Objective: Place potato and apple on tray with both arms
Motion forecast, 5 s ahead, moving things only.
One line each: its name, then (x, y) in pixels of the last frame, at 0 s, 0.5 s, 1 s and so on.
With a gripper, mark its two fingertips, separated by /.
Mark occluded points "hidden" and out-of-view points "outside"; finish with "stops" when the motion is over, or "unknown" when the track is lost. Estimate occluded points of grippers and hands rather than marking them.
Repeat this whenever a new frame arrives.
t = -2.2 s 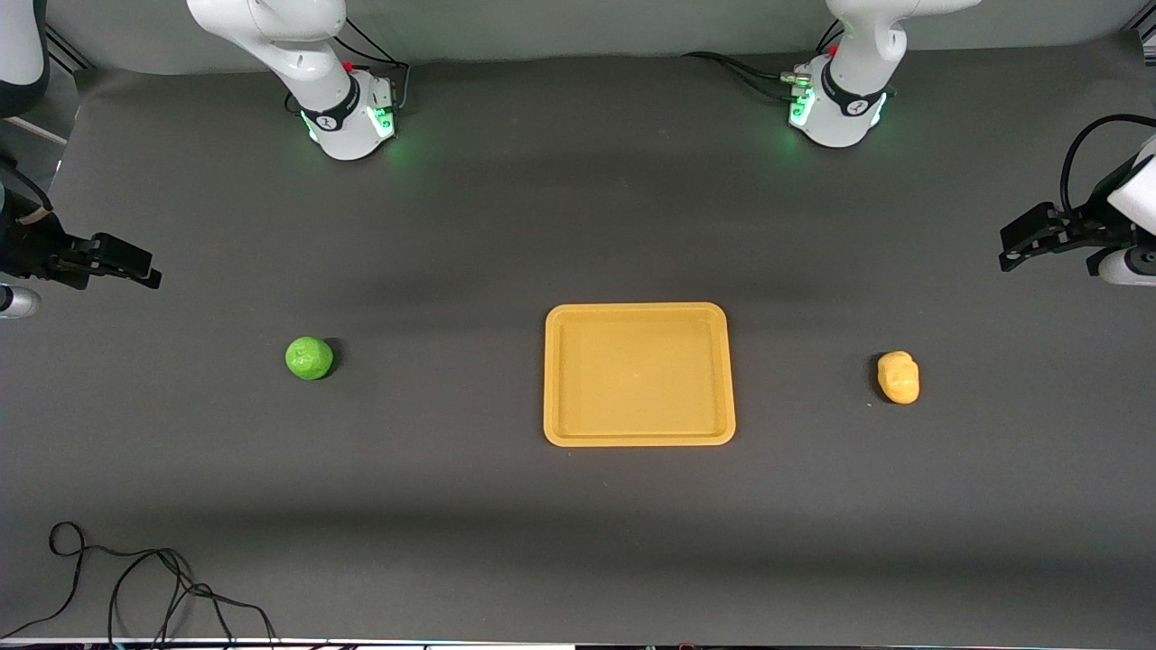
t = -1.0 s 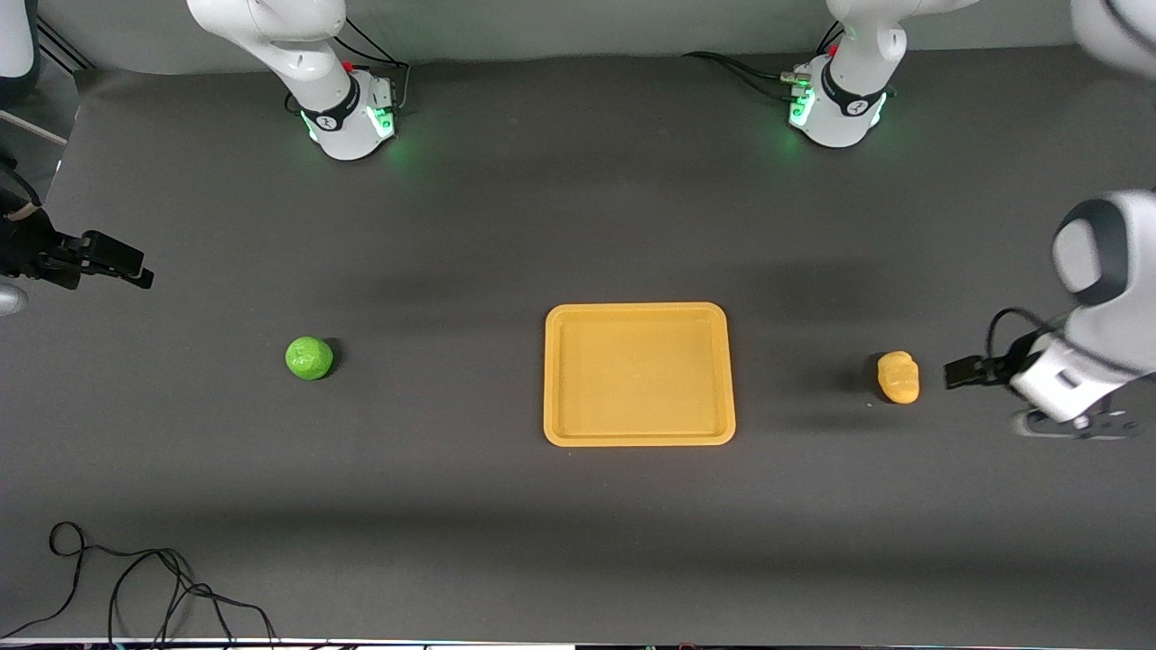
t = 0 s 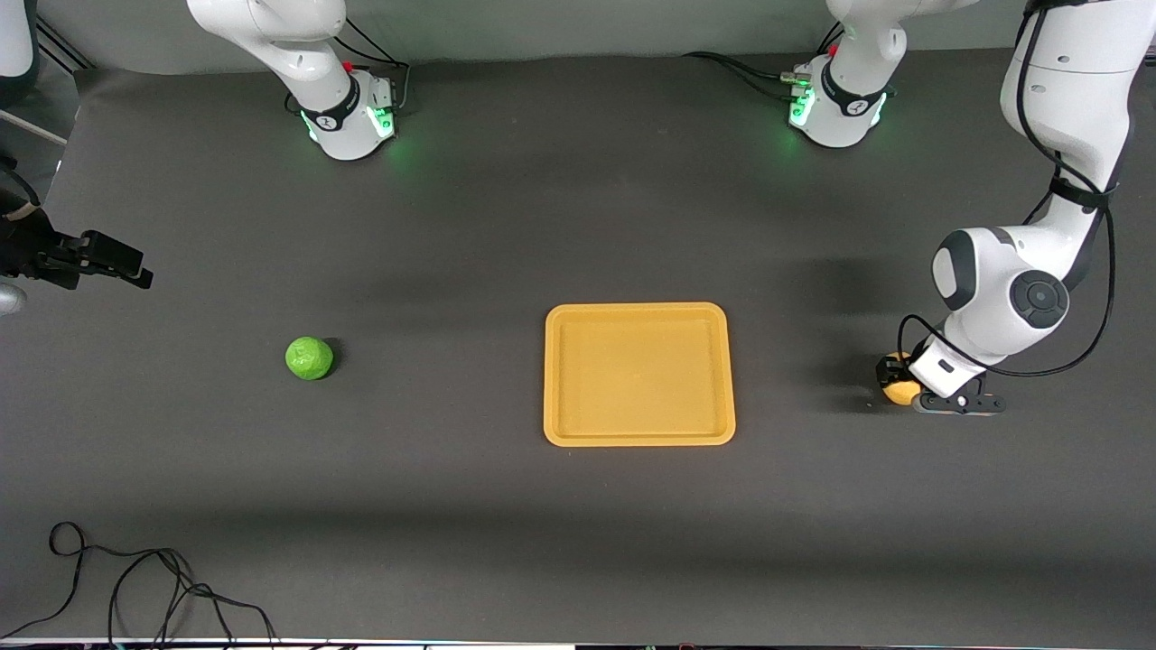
yellow potato: (898, 377) (914, 369) (849, 348) hidden hidden hidden hidden (701, 358) stops
robot's left gripper: (885, 383)/(918, 384) (900, 376)/(935, 376) (800, 351)/(838, 349) (691, 347)/(726, 347) (684, 358)/(716, 359) (684, 361)/(716, 362) (677, 362)/(725, 364) (710, 369)/(766, 367) (830, 348)/(898, 339) (960, 278)/(1038, 271) (1011, 220)/(1090, 214)
robot's right gripper: (79, 282)/(146, 282) (80, 282)/(147, 282) (80, 283)/(147, 282) (81, 283)/(148, 283) (83, 284)/(149, 284) (84, 285)/(150, 284) (94, 276)/(160, 274) (125, 268)/(189, 263) (196, 312)/(251, 306) (249, 355)/(298, 348) (279, 368)/(325, 360)

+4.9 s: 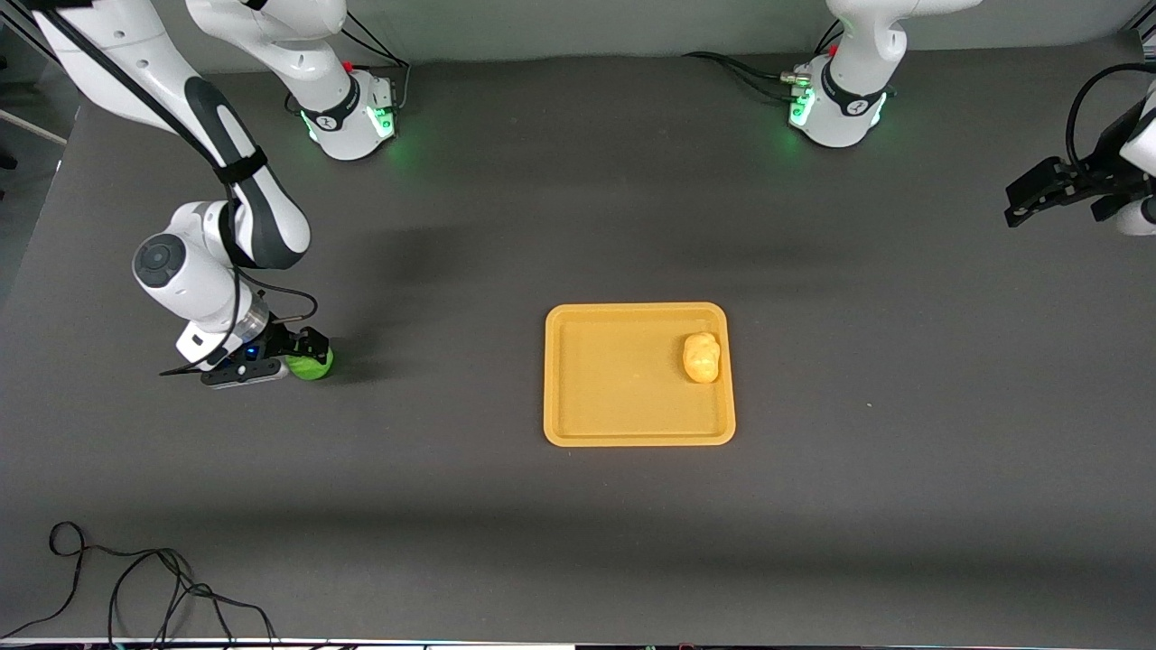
green apple: (309, 358) (309, 358) (298, 357) (235, 354) (229, 345) (441, 340) (598, 298) (623, 335) (621, 363) stops
robot's left gripper: (1012, 220)/(1093, 214) (994, 257)/(1069, 252) (992, 276)/(1062, 271) (999, 254)/(1073, 252) (988, 244)/(1065, 245) (986, 235)/(1064, 236) (982, 228)/(1060, 229) (990, 225)/(1069, 226) stops
robot's right gripper: (276, 367)/(322, 360) (287, 365)/(331, 358) (290, 367)/(325, 360) (208, 360)/(252, 351) (198, 361)/(249, 349) (414, 348)/(464, 345) (569, 300)/(616, 299) (598, 347)/(639, 345) (604, 364)/(641, 362) (605, 368)/(643, 365) (595, 371)/(644, 369)

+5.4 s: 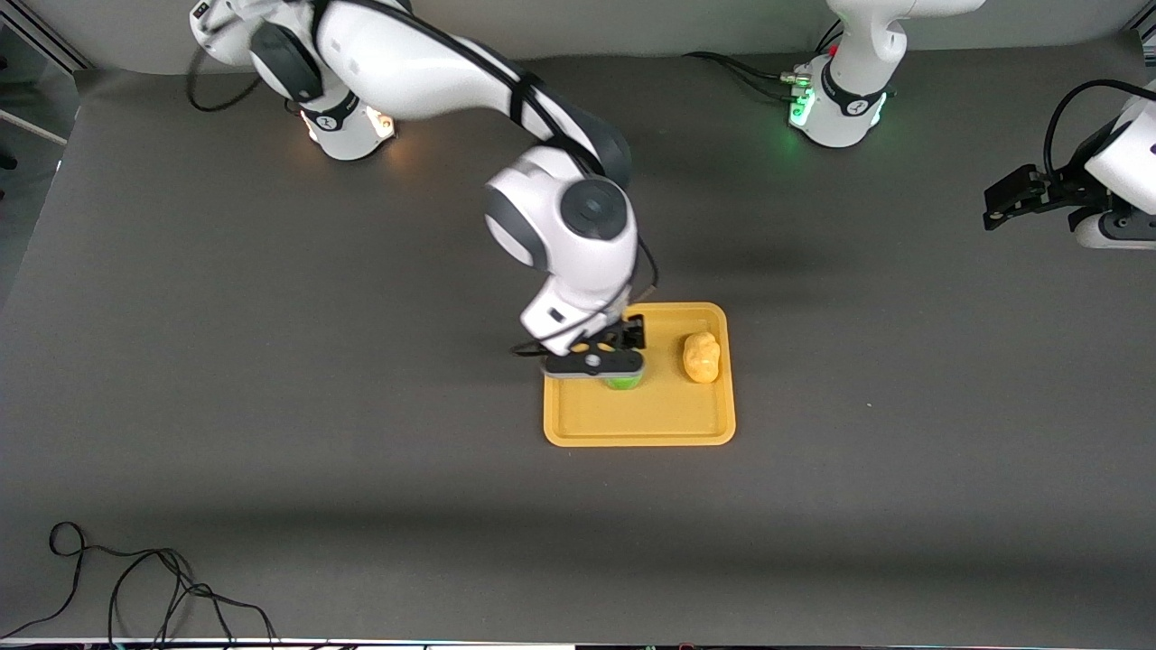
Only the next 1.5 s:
robot's right gripper: (559, 355)/(617, 354) (423, 334)/(493, 330) (212, 317)/(286, 312) (81, 308)/(154, 306)

